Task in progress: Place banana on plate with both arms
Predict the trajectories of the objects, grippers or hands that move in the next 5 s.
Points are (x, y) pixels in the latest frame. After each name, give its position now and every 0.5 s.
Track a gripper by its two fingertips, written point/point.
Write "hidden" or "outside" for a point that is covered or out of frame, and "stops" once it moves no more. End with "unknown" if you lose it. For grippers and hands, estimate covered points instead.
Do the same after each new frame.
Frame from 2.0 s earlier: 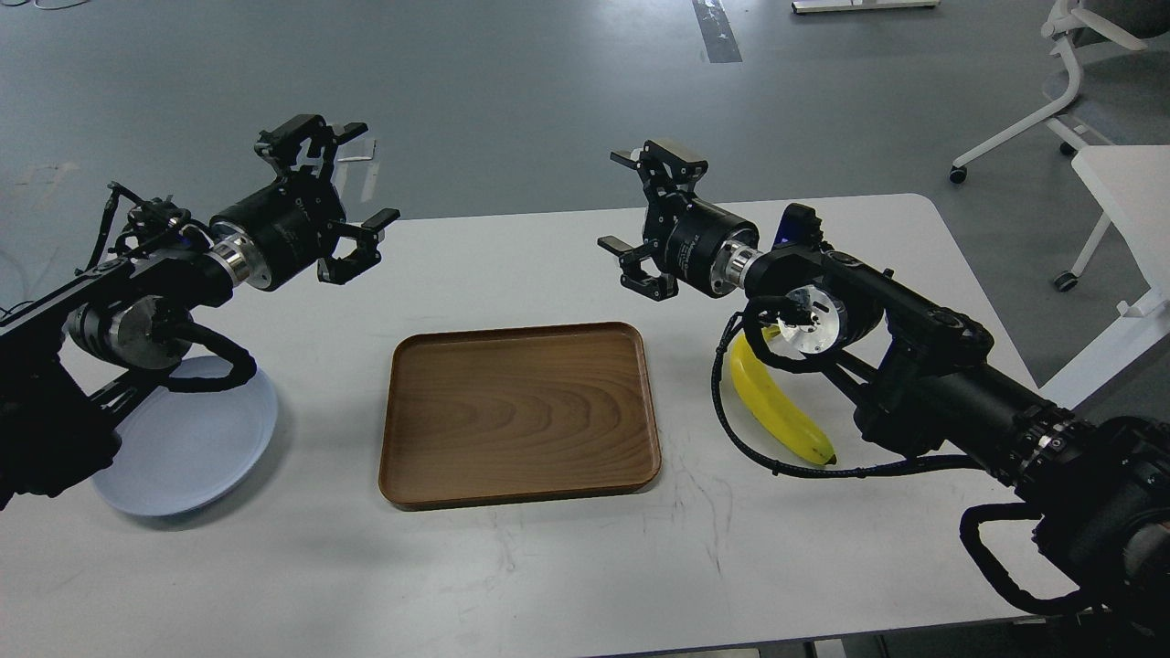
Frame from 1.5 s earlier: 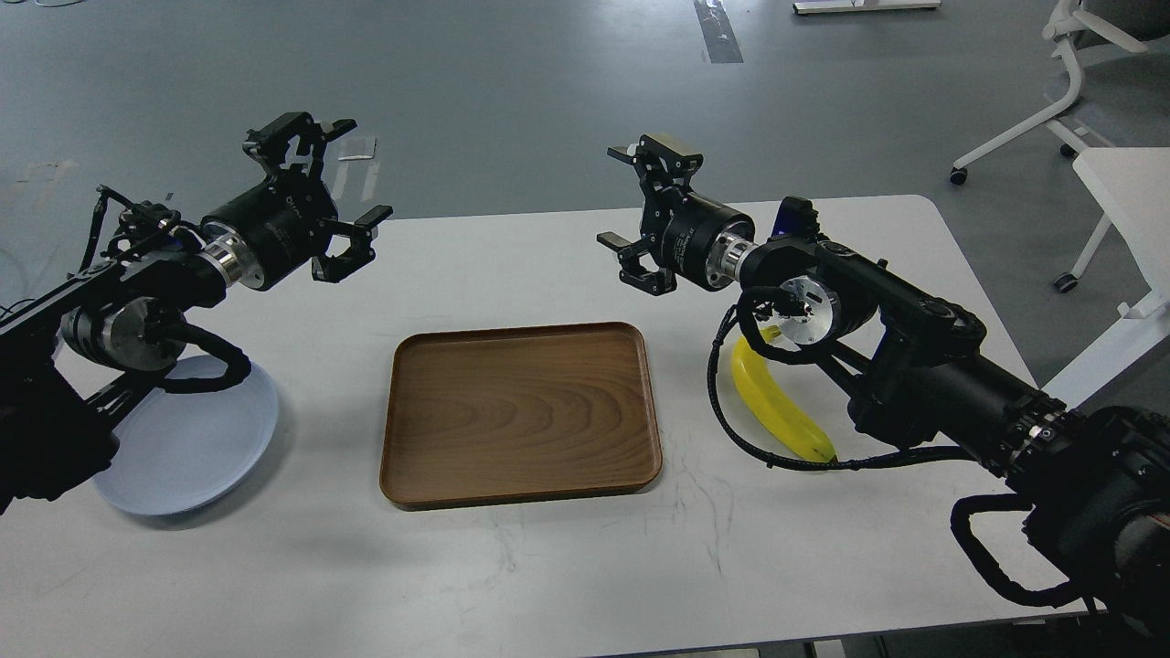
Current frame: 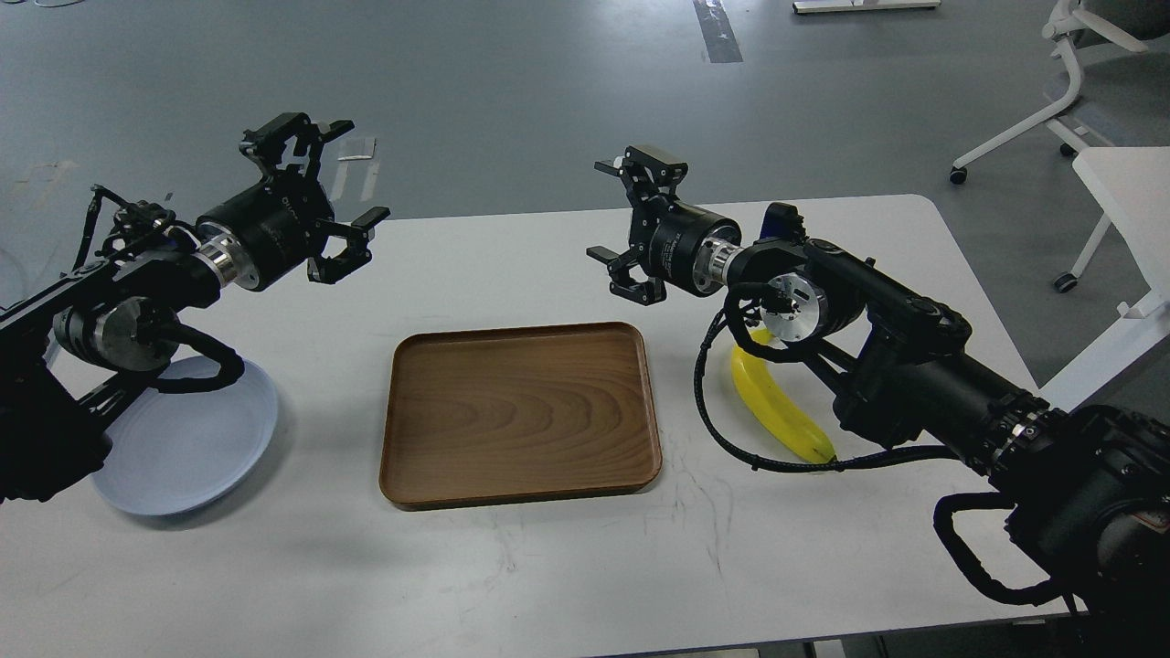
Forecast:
light blue plate: (185, 435) (185, 435) (185, 435) (185, 435) (185, 435) (185, 435) (185, 435) (185, 435) (185, 435) (192, 433) (252, 408)
robot's left gripper: (343, 128)/(379, 206) (346, 127)/(382, 206) (339, 104)/(353, 178) (196, 130)/(147, 159) (96, 325)/(19, 323) (109, 408)/(34, 408) (143, 420)/(72, 422) (143, 432)/(76, 435) (131, 430)/(82, 435) (128, 431)/(128, 431) (131, 414)/(131, 414)
robot's right gripper: (606, 168)/(595, 247) (609, 170)/(597, 248) (609, 166)/(597, 245) (659, 144)/(640, 222) (702, 134)/(682, 212) (704, 124)/(684, 203) (714, 118)/(694, 198) (703, 116)/(686, 197) (705, 113)/(688, 193) (706, 112)/(689, 193) (703, 95)/(686, 178)

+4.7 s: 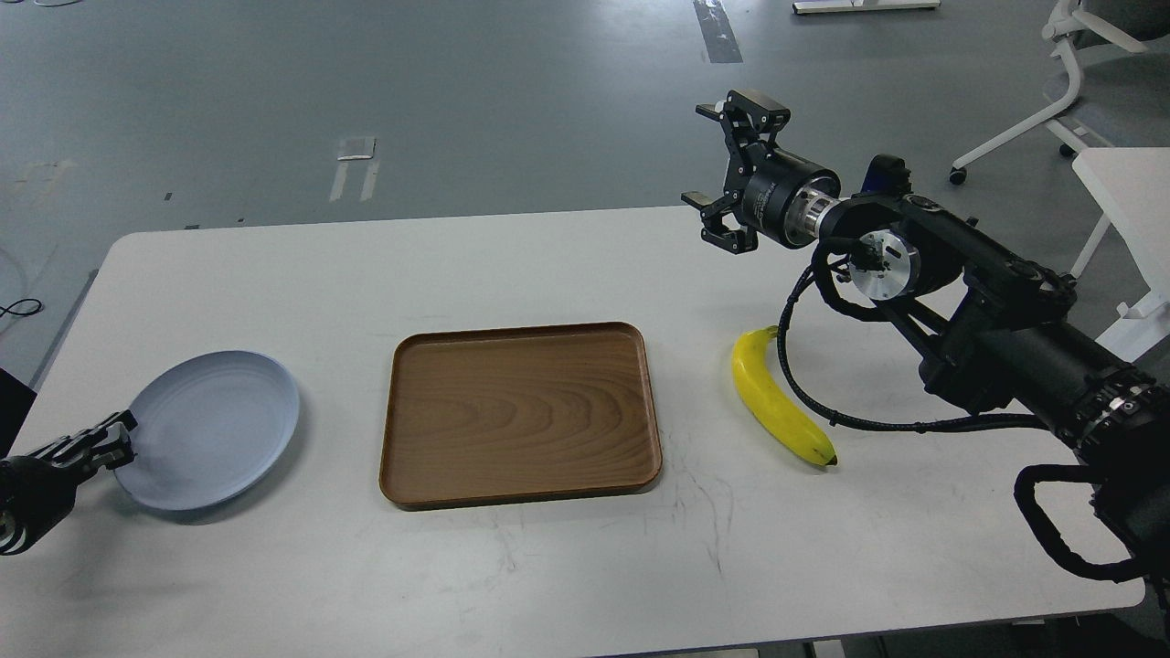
light blue plate: (207, 431) (284, 391) (362, 351) (486, 329) (551, 349) (581, 376) (560, 380) (539, 383) (520, 391) (510, 406) (508, 409)
robot's left gripper: (128, 420)/(128, 420) (142, 389)/(142, 389) (266, 316)/(266, 316) (422, 269)/(422, 269) (493, 286)/(493, 286) (522, 314)/(522, 314) (506, 321)/(506, 321) (482, 327)/(482, 327) (466, 340)/(466, 340) (463, 352)/(446, 343) (471, 306)/(422, 290)
robot's right gripper: (705, 112)/(688, 192) (703, 94)/(686, 177) (689, 14)/(670, 107) outside/(644, 65) outside/(639, 70) outside/(637, 74) outside/(637, 78) outside/(640, 77) outside/(640, 79) outside/(642, 78) outside/(649, 81)

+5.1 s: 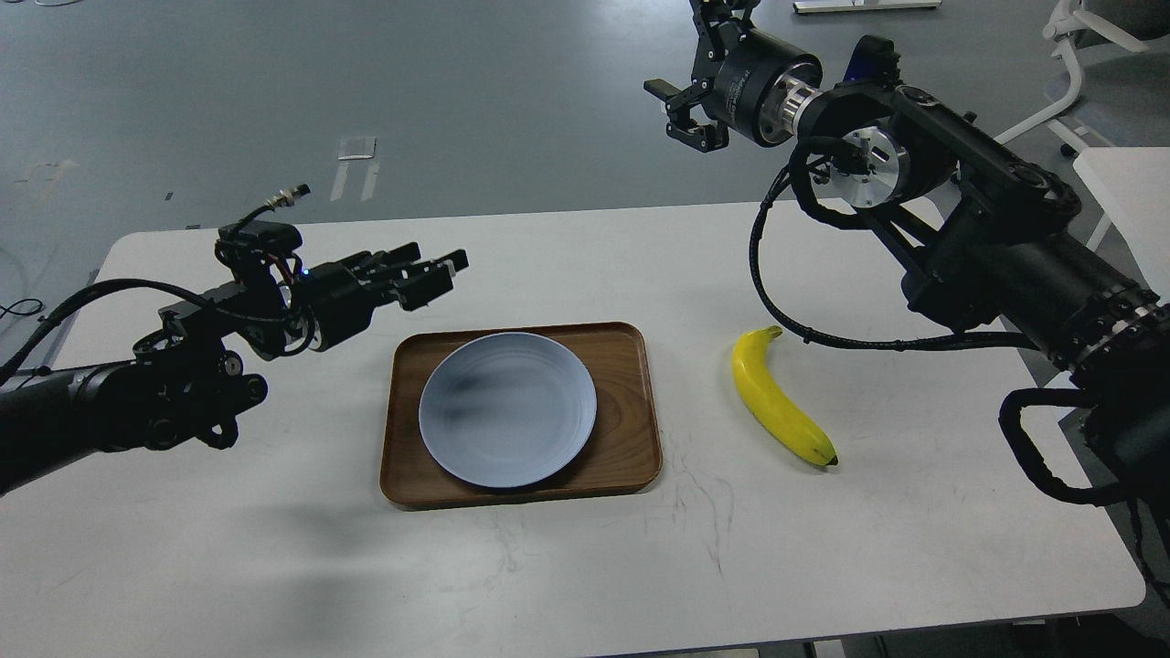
yellow banana: (775, 398) (775, 398) (775, 398) (775, 398) (775, 398) (775, 398) (775, 398) (775, 398) (775, 398) (764, 370) (714, 324)
robot's left gripper: (461, 224)/(412, 224) (391, 26)/(411, 108) (380, 74)/(408, 156) (368, 84)/(396, 166) (343, 76)/(374, 158) (349, 90)/(377, 171) (354, 89)/(381, 169) (364, 94)/(387, 174) (360, 86)/(384, 166) stops
robot's right gripper: outside/(654, 81) (673, 59)/(656, 146) (650, 89)/(635, 173) (641, 100)/(625, 184) (735, 110)/(762, 171) (836, 169)/(877, 207) (791, 262)/(843, 284) (761, 351)/(818, 361) (743, 386)/(801, 380) (758, 410)/(758, 410) (721, 311)/(721, 311)

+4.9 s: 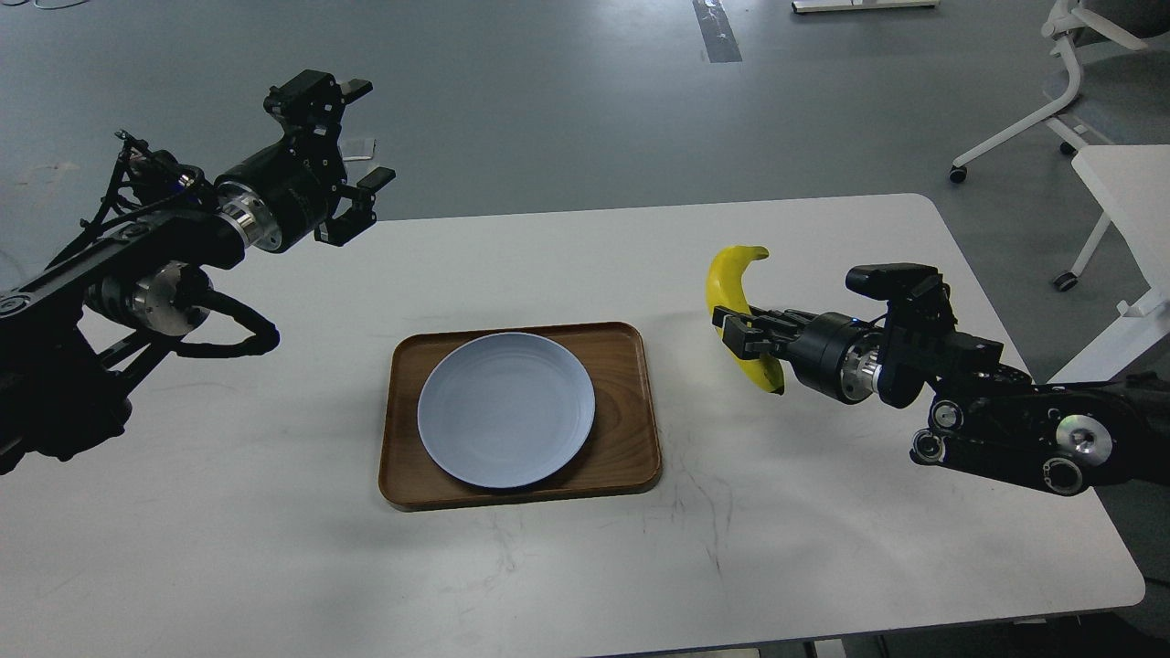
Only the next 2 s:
yellow banana: (739, 318) (606, 350) (525, 374) (513, 388) (514, 395)
robot's left gripper: (359, 86)/(384, 166) (358, 85)/(382, 165) (336, 79)/(361, 160) stops
robot's right gripper: (740, 328)/(740, 328) (580, 340)/(580, 340) (503, 383)/(503, 383) (490, 393)/(549, 372) (535, 225)/(591, 249)

